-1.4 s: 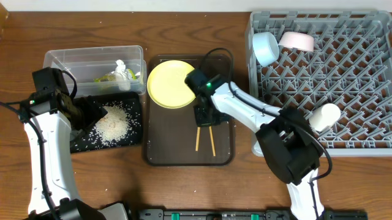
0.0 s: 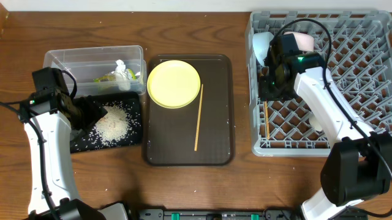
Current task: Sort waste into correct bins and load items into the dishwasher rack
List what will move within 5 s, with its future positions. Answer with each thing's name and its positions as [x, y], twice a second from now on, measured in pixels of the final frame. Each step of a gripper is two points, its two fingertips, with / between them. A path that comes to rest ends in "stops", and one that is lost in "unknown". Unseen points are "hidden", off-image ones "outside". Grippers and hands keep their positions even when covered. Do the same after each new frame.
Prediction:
wooden chopstick: [199, 117] [202, 118] [206, 118] [211, 116] [237, 101] [265, 92] [265, 103] stops
yellow plate: [173, 84] [173, 84] [173, 84] [173, 84] [173, 84] [173, 84] [173, 84] [173, 84] [174, 86] [183, 90] [214, 78]
robot's right gripper: [261, 95]/[275, 94] [211, 92]/[230, 86] [194, 123]/[209, 120] [210, 121]/[210, 121] [237, 89]/[237, 89] [271, 90]/[271, 90] [260, 97]/[271, 97] [216, 64]/[231, 60] [196, 83]/[208, 80] [204, 85]/[204, 85] [242, 56]/[242, 56]

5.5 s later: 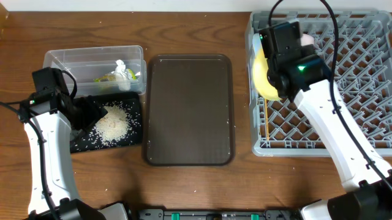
yellow plate: [269, 73] [276, 83] [275, 88] [272, 95] stops
robot's left gripper: [79, 132]/[101, 113] [79, 132]/[101, 113] [79, 132]/[101, 113] [79, 132]/[101, 113] [94, 127]/[118, 113] [104, 123]/[131, 116] [104, 133]/[132, 127] stops
robot's right gripper: [305, 57]/[305, 57] [307, 65]/[307, 65] [289, 67]/[292, 66] [270, 63]/[288, 60] [288, 70]/[313, 74] [279, 82]/[312, 84] [276, 117]/[308, 118] [275, 127]/[307, 129] [284, 121]/[319, 117] [287, 125]/[321, 124] [288, 125]/[322, 124]

